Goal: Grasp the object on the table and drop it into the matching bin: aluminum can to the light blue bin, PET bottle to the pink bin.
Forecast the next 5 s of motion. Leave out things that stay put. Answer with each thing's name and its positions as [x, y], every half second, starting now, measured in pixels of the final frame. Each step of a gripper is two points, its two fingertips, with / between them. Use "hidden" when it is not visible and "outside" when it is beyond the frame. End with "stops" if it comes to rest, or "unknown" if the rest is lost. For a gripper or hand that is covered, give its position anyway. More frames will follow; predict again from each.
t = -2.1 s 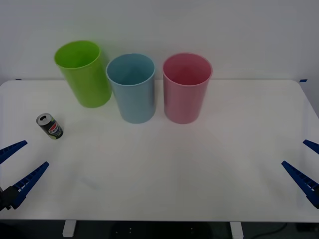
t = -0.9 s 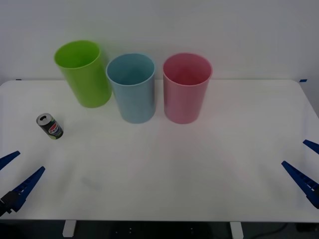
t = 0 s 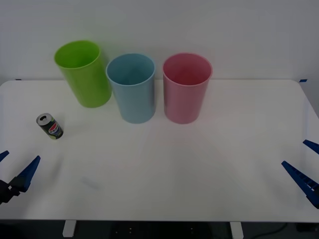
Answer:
robot's left gripper: [36, 157]/[7, 153] [36, 150]/[8, 148] [44, 142]/[17, 140] [51, 138]/[25, 136] [60, 131]/[34, 130] [64, 125]/[38, 124] [66, 124]/[41, 124] [60, 124]/[49, 124] [56, 124]/[55, 124] [55, 123]/[54, 123] [52, 122]/[51, 121]

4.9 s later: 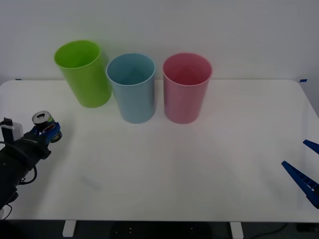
black Pepsi can: [47, 127] [42, 121] [41, 102] [65, 78] [88, 54] [106, 46] [113, 43] [119, 40] hidden hidden hidden
robot's left gripper: [53, 122]/[51, 122] [49, 116]/[47, 115] [49, 95]/[47, 94] [74, 67]/[73, 66] [96, 48]/[94, 47] [112, 41]/[110, 40] [125, 35]/[123, 35] [127, 36]/[123, 34] [138, 41]/[114, 31] [139, 42]/[112, 31] [114, 51]/[89, 41]

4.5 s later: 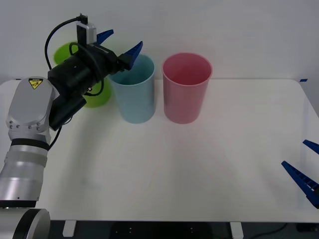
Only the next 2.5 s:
robot's left gripper: [138, 42]/[112, 32] [112, 52]/[87, 43] [75, 72]/[51, 62] [38, 108]/[13, 93] [15, 141]/outside [9, 156]/outside

